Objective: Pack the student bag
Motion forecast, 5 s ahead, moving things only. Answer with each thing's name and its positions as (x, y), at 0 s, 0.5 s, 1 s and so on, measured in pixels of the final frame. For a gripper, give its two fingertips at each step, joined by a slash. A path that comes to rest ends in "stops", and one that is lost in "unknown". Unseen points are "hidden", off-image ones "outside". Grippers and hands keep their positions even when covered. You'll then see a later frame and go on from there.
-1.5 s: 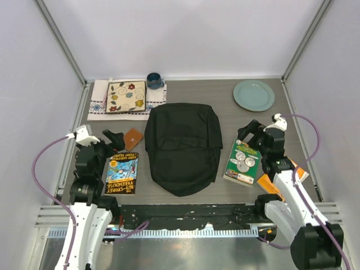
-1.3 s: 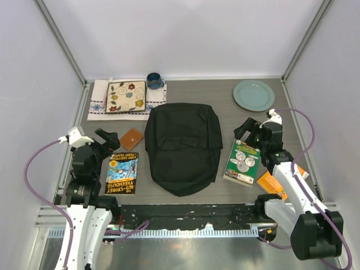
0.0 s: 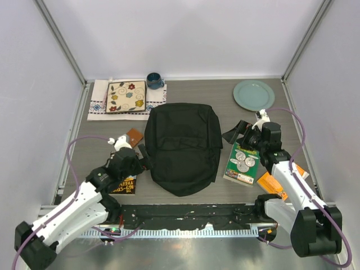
black backpack: (183, 147) (183, 147) (183, 147) (183, 147) (179, 146) (176, 148) (176, 150) (179, 150) (196, 143) (202, 137) (205, 134)
robot's left gripper: (137, 166)/(154, 160) (146, 173)/(165, 169) (153, 174)/(170, 169) (162, 173)/(164, 172) (155, 167)/(156, 167) (153, 170)/(154, 170) (156, 174)/(157, 174) (156, 173)/(157, 173) (147, 150)/(168, 152) (180, 162)/(198, 163) (199, 161)/(211, 159)
robot's right gripper: (223, 135)/(237, 140) (223, 137)/(236, 142) (222, 138)/(235, 143) (218, 138)/(231, 143) (216, 140)/(228, 145) (204, 142)/(218, 147) (198, 131)/(209, 135) (205, 137)/(206, 138) (225, 142)/(225, 142) (232, 141)/(232, 142) (233, 137)/(233, 137)

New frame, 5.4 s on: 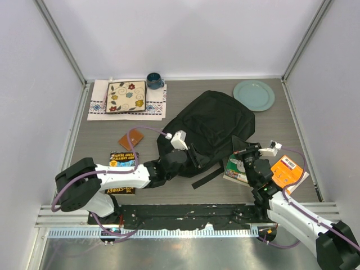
black backpack: (206, 133) (206, 133) (206, 133) (203, 133) (199, 136) (197, 139) stops
robot's left gripper: (204, 159)/(209, 158) (207, 158)/(209, 157) (207, 158)/(207, 158) (190, 167)/(190, 167) (183, 169)/(183, 169) (196, 175)/(196, 175) (194, 173)/(194, 173) (191, 171)/(192, 171) (191, 171)/(192, 171) (190, 172)/(190, 172) (176, 173)/(176, 173)
robot's right gripper: (234, 136)/(234, 137) (234, 136)/(234, 136) (234, 136)/(234, 137) (232, 140)/(232, 140) (225, 134)/(226, 134) (223, 136)/(233, 142) (242, 133)/(258, 143) (224, 155)/(234, 164) (203, 169)/(213, 177) (208, 165)/(208, 166) (214, 155)/(215, 156)

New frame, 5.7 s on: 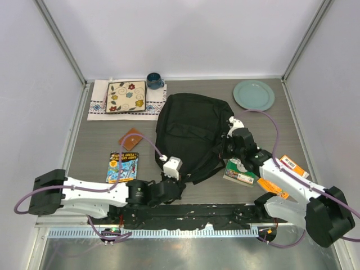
robot's left gripper: (185, 185)/(185, 185) (190, 183)/(190, 183) (190, 181)/(190, 181) (189, 181)/(190, 181) (178, 177)/(178, 177) (165, 175)/(165, 175) (166, 179)/(167, 179) (177, 183)/(178, 183) (176, 179)/(177, 179) stops
robot's right gripper: (214, 149)/(215, 149) (217, 149)/(229, 154) (200, 170)/(210, 178) (200, 168)/(201, 168) (202, 167)/(203, 168) (204, 167)/(205, 168) (210, 167)/(211, 167) (212, 155)/(226, 158) (202, 170)/(212, 178) (192, 167)/(199, 179) (194, 169)/(196, 172)

